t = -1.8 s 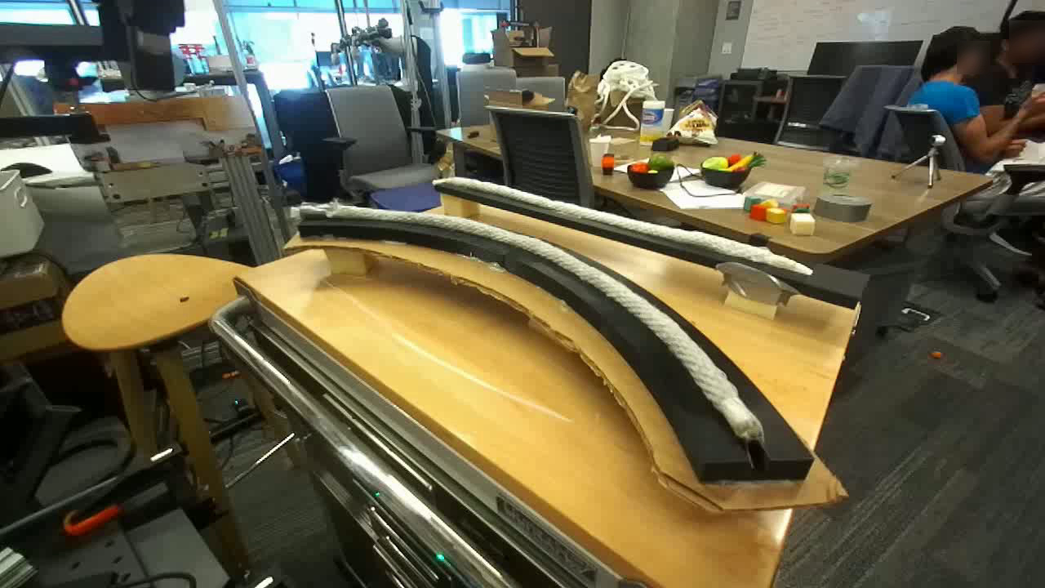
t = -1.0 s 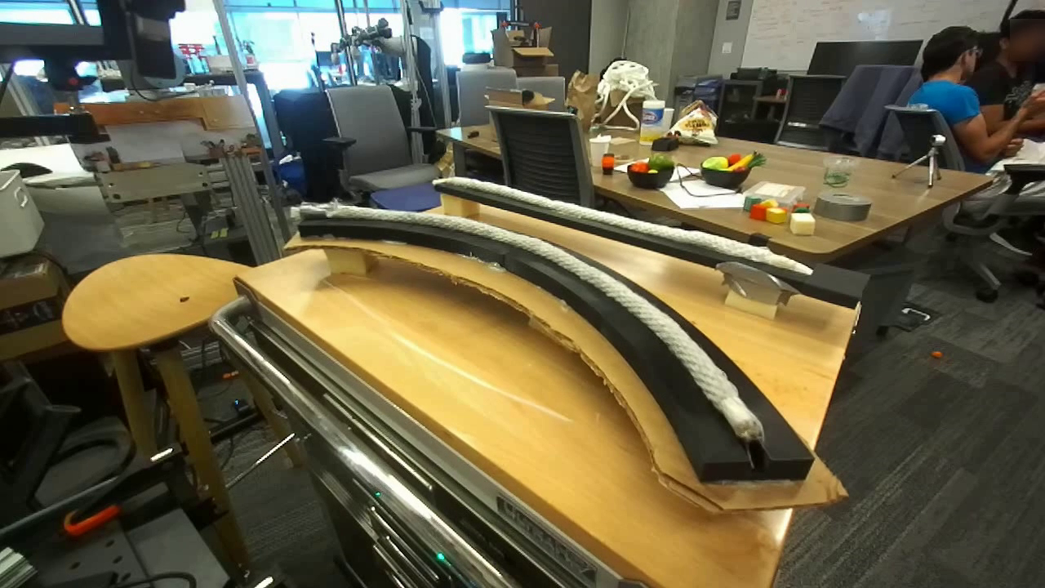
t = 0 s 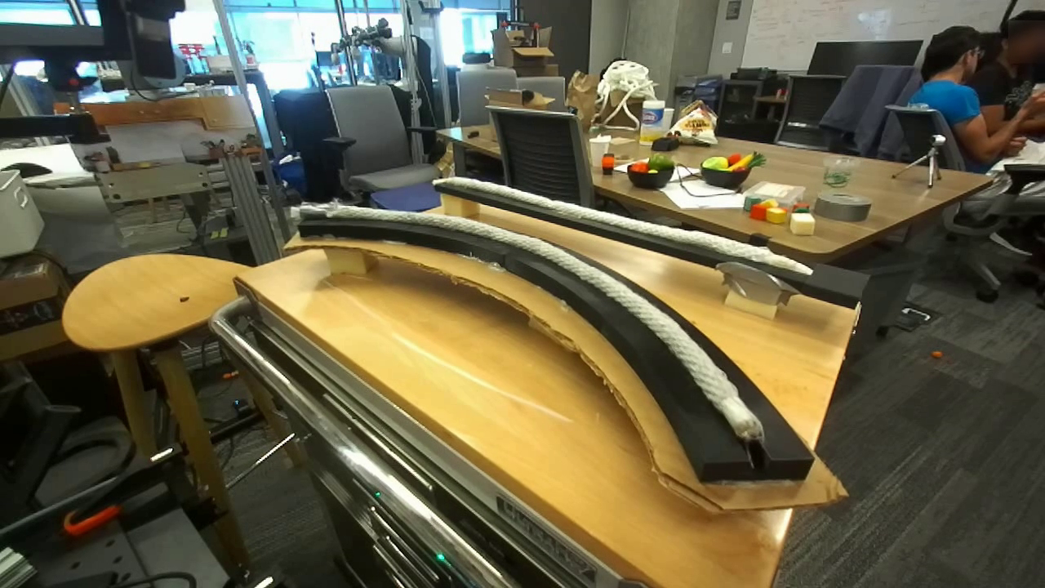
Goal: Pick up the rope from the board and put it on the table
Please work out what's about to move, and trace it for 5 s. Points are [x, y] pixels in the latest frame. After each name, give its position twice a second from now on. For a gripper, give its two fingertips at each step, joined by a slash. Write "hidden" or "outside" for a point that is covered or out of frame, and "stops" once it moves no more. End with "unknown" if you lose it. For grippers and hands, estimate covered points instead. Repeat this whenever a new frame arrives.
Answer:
gripper: [156, 75]/[125, 51] [162, 72]/[124, 50] outside [311, 8]/[251, 12] [318, 49]/[269, 42] [361, 123]/[338, 99] [360, 163]/[340, 139] [356, 186]/[345, 162] [356, 220]/[352, 205] [362, 221]/[359, 212] [362, 221]/[361, 213]

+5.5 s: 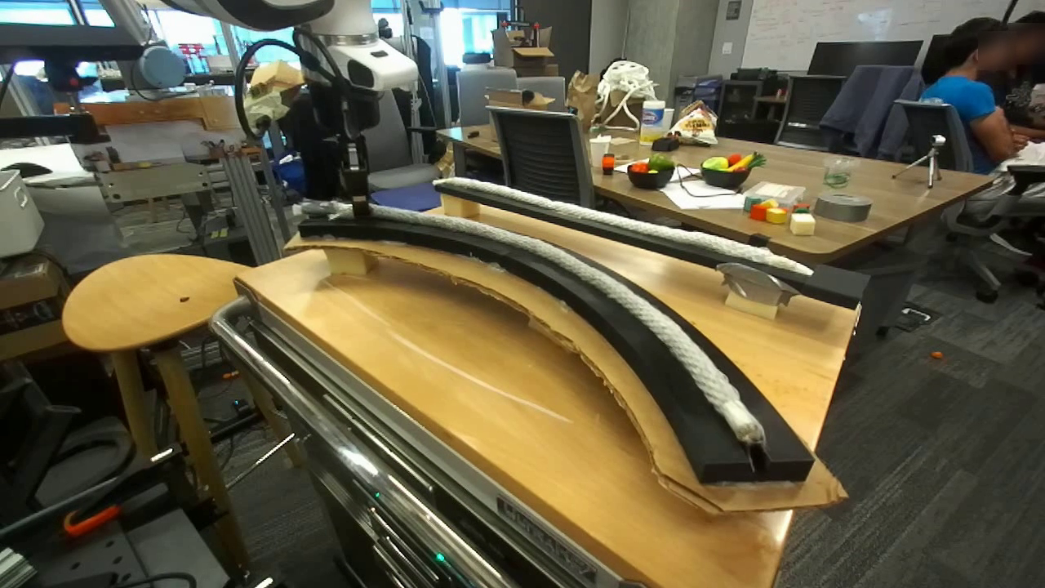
thick white rope: [572, 266] [537, 254] [508, 243] [559, 257] [589, 271] stops
gripper: [362, 215]/[362, 212] [314, 212]/[314, 209] [275, 262]/[275, 259] [334, 288]/[335, 284] [367, 286]/[369, 282] [354, 278]/[360, 256] [380, 220]/[396, 188] [371, 214]/[397, 179] [405, 212]/[455, 162] [471, 300]/[539, 231] [498, 246]/[548, 185]

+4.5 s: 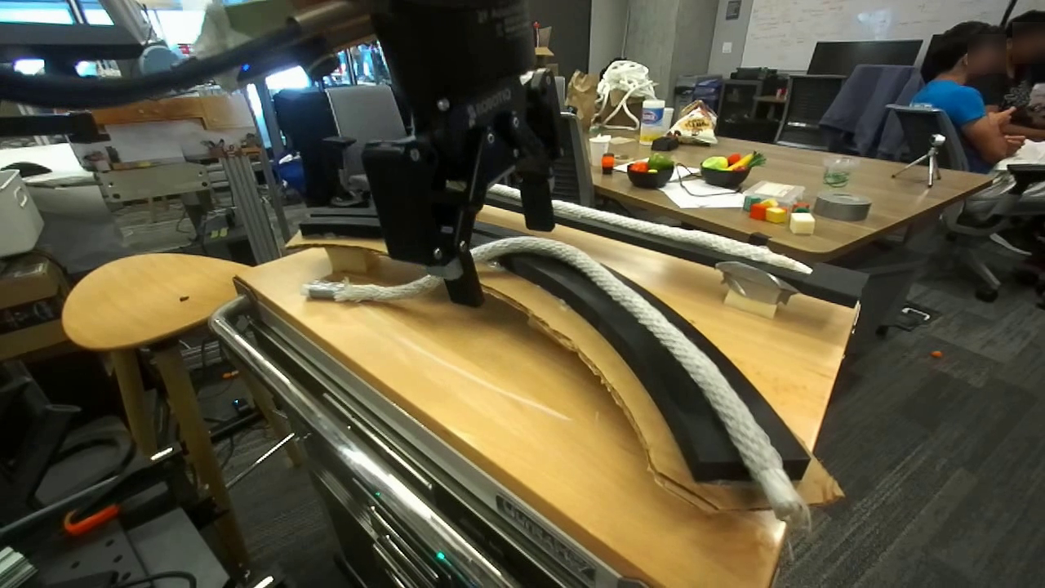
thick white rope: [588, 271] [588, 271] [588, 271] [588, 271] [589, 271] [589, 270] [576, 265] [510, 266] [458, 316] [499, 351] [493, 366]
gripper: [470, 300]/[538, 232] [502, 241]/[552, 181] [570, 262]/[613, 212] [628, 318]/[663, 280] [639, 341]/[667, 314] [660, 332]/[665, 328] [644, 316]/[649, 312] [526, 258]/[531, 253] [462, 314]/[467, 310] [534, 363]/[537, 358] [535, 417]/[546, 403]

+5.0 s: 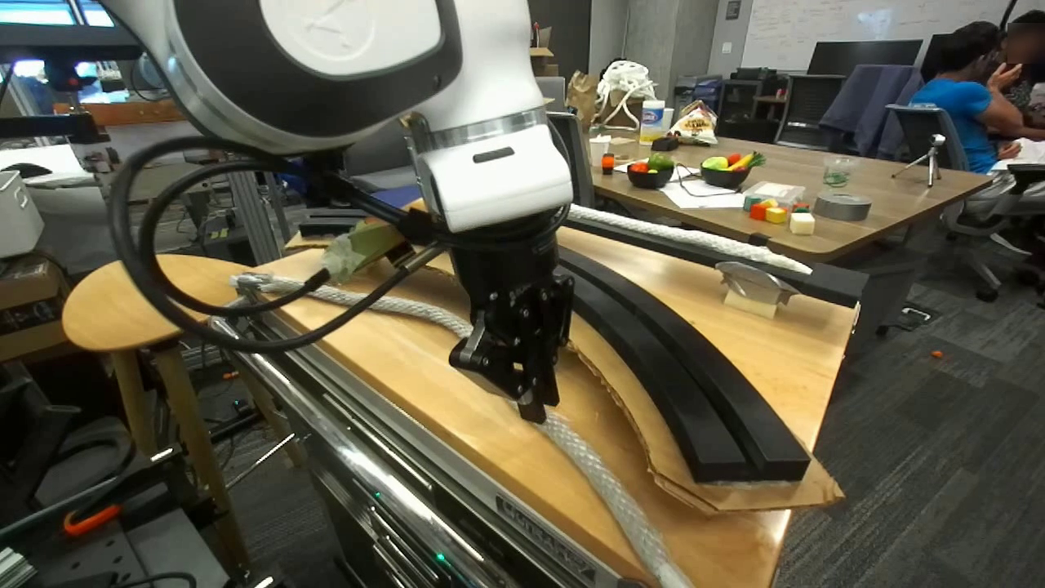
gripper: [535, 417]/[546, 403] [533, 317]/[583, 269] [555, 194]/[617, 134] [564, 128]/[617, 72] [646, 58]/[688, 7] [701, 103]/[744, 57] [711, 160]/[754, 119] [729, 219]/[770, 184] [738, 255]/[779, 223] [753, 258]/[768, 247] [757, 259]/[760, 258]

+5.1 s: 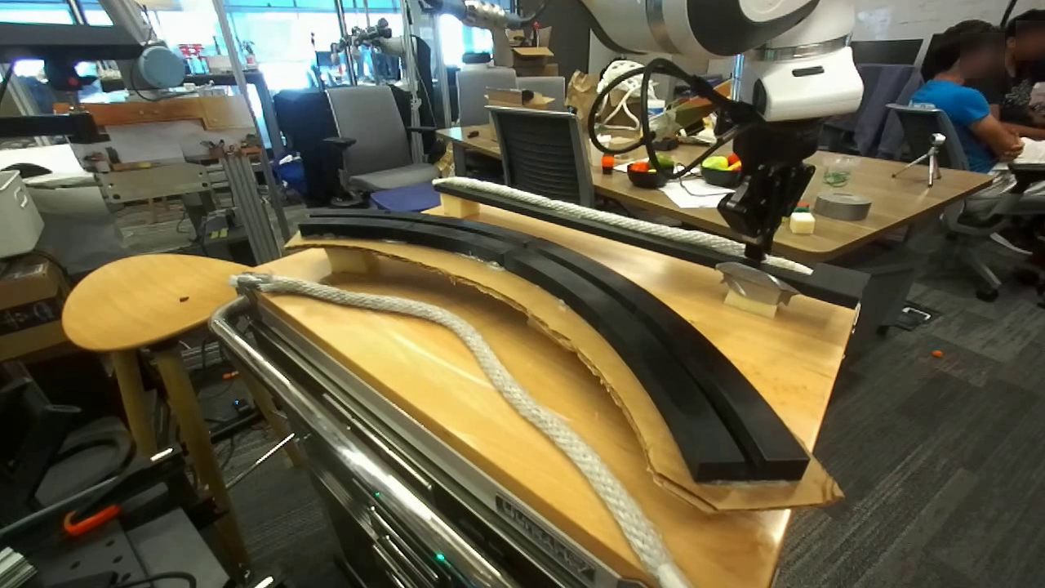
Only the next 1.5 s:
white rope: [627, 224] [638, 219] [654, 244] [654, 276]
gripper: [757, 259]/[760, 257] [761, 224]/[764, 222] [770, 187]/[773, 185] [747, 245]/[751, 245]

